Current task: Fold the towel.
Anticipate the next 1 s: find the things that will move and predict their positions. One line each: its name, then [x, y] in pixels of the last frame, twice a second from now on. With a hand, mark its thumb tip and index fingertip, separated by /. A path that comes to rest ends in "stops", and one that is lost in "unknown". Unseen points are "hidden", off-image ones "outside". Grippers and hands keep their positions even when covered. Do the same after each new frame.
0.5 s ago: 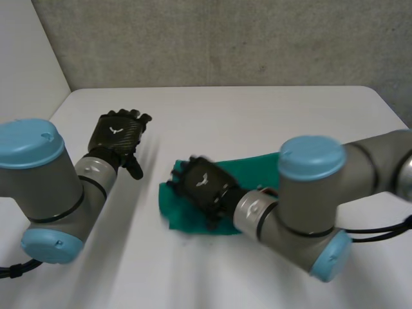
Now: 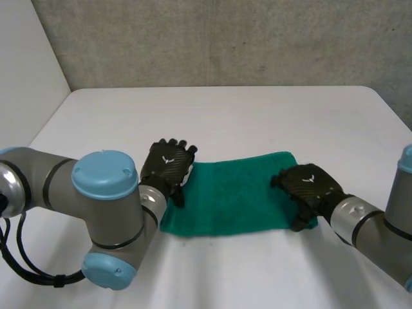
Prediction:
green towel: [236, 195] [226, 193] [207, 192]
left hand: [180, 206]/[196, 151] [163, 208]/[176, 150] [149, 198]/[161, 137]
right hand: [295, 229]/[272, 185] [259, 221]/[243, 197] [189, 231]/[162, 201]

